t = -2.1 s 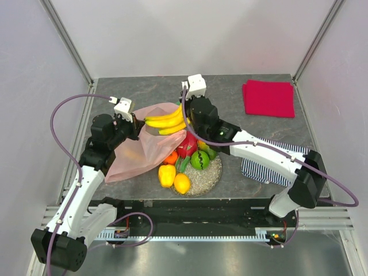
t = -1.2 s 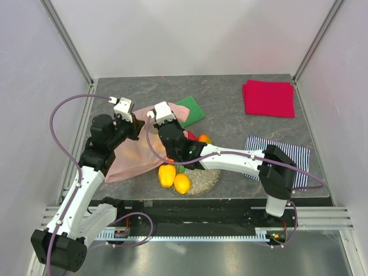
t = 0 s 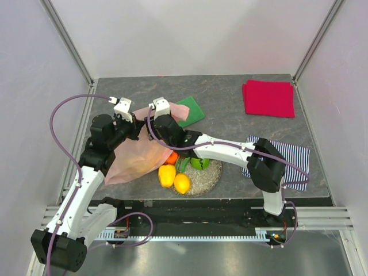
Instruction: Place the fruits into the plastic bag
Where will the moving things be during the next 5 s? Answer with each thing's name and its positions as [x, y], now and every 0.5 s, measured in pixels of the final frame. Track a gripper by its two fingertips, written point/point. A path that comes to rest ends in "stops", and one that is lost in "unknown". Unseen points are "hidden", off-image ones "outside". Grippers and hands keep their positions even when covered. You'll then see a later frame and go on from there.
yellow banana bunch: [145, 161] [144, 163] [144, 163] [144, 163] [144, 163] [144, 163] [144, 163] [144, 163] [141, 164] [139, 165] [139, 165]
small green watermelon: [200, 160] [200, 160] [200, 160] [200, 160] [200, 160] [200, 161] [199, 140] [168, 117] hidden hidden hidden
robot's right gripper: [148, 127]/[160, 122] [163, 123]/[177, 116] [189, 134]/[205, 128] [194, 157]/[208, 151] [192, 161]/[207, 154] [194, 161]/[206, 155] [195, 141]/[208, 135] [165, 114]/[177, 109] [150, 131]/[161, 126] [139, 140]/[150, 133] [139, 140]/[151, 132]

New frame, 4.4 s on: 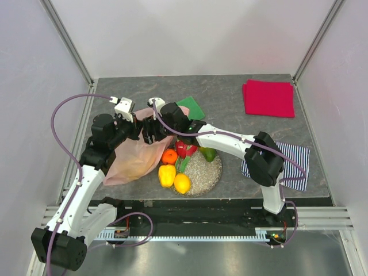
yellow banana bunch: [139, 165] [139, 165] [139, 165] [139, 165] [139, 165] [139, 164] [136, 155] [140, 143] [143, 146] stops
pink plastic bag: [141, 145] [141, 145] [143, 147] [143, 148] [142, 148] [141, 147] [139, 132] [144, 118] [146, 120] stops
small green watermelon: hidden hidden [165, 132] [169, 132] [170, 132] [162, 132] [157, 131] [156, 122] [155, 128] hidden hidden
robot's left gripper: [144, 122]/[144, 122] [144, 122]/[144, 122] [144, 122]/[144, 122] [144, 122]/[144, 122] [142, 121]/[142, 121] [142, 120]/[142, 120] [136, 99]/[136, 99] [124, 80]/[132, 81] [111, 103]/[131, 103] [154, 134]/[168, 135] [161, 124]/[176, 123]
robot's right gripper: [140, 139]/[149, 134] [138, 140]/[151, 133] [150, 134]/[163, 126] [168, 127]/[183, 119] [179, 127]/[193, 117] [175, 122]/[175, 122] [176, 114]/[176, 114] [170, 99]/[170, 99] [164, 101]/[164, 101] stops

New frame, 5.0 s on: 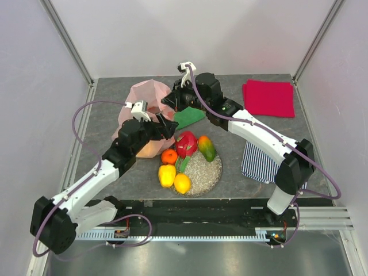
yellow banana bunch: [143, 147] [143, 147] [129, 150] [122, 167] [122, 172] stops
pink plastic bag: [146, 120] [145, 120] [135, 121] [132, 137] [136, 142] stops
orange-green mango: [207, 148] [207, 148] [207, 148] [207, 148] [207, 148] [207, 148] [203, 147] [175, 133] [146, 122] [134, 130] hidden
robot's left gripper: [162, 123]/[177, 123] [169, 114]/[169, 114] [114, 90]/[114, 90] [102, 102]/[102, 102] [110, 114]/[110, 114] [119, 118]/[119, 118] stops
robot's right gripper: [162, 101]/[162, 101] [161, 101]/[161, 101] [157, 82]/[157, 82] [152, 94]/[152, 93] [166, 111]/[181, 102] [201, 146]/[216, 140] [201, 150]/[213, 144] [210, 132]/[221, 128] [144, 127]/[152, 115] [132, 136]/[140, 125] [139, 149]/[145, 139]

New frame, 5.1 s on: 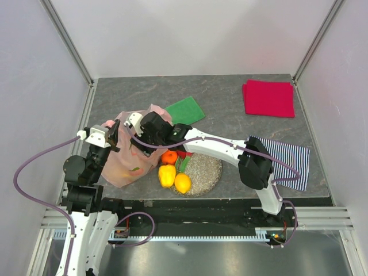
yellow lemon: [182, 183] [182, 183] [182, 183] [182, 183] [183, 183] [187, 172] [165, 129] [151, 123] [148, 138] [150, 145] [154, 144]
robot's right gripper: [140, 151]/[147, 140] [140, 149]/[150, 133] [163, 146]/[174, 128] [176, 182]/[189, 170] [177, 186]/[189, 175] [191, 172]/[204, 163] [166, 132]/[179, 120] [140, 127]/[151, 117] [143, 143]/[153, 133] [147, 151]/[160, 139] [138, 141]/[152, 129]

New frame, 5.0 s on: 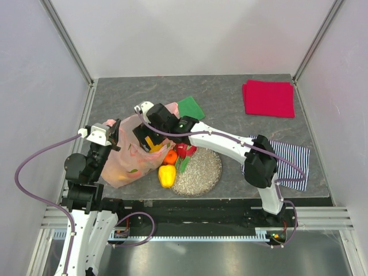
yellow bell pepper: [167, 175] [167, 175] [167, 176] [165, 177] [170, 180] [171, 149] [149, 130] [144, 144] [141, 147] stops
robot's right gripper: [141, 146]/[156, 133] [149, 144]/[163, 129] [161, 176]/[176, 166] [157, 177]/[174, 170] [160, 178]/[174, 172] [168, 151]/[181, 140] [144, 131]/[157, 122] [135, 150]/[146, 139] [131, 155]/[143, 143] [139, 142]/[151, 123] [197, 123]/[213, 121]

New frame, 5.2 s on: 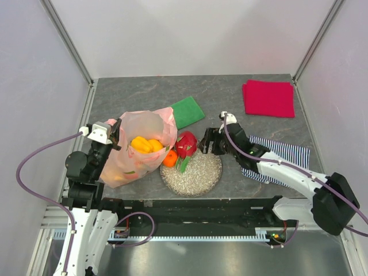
red dragon fruit: [186, 146] [186, 146] [186, 146] [185, 146] [186, 146] [202, 138] [195, 123] [159, 124] [136, 136] [137, 143] [137, 137]
robot's right gripper: [198, 145]/[212, 145] [182, 155]/[195, 155] [180, 162]/[192, 162] [183, 159]/[192, 159] [183, 158]/[188, 158] [197, 155]/[203, 156] [207, 135]/[213, 133] [152, 137]/[156, 131] [158, 139]/[161, 133] [145, 152]/[147, 146] [138, 138]/[140, 132]

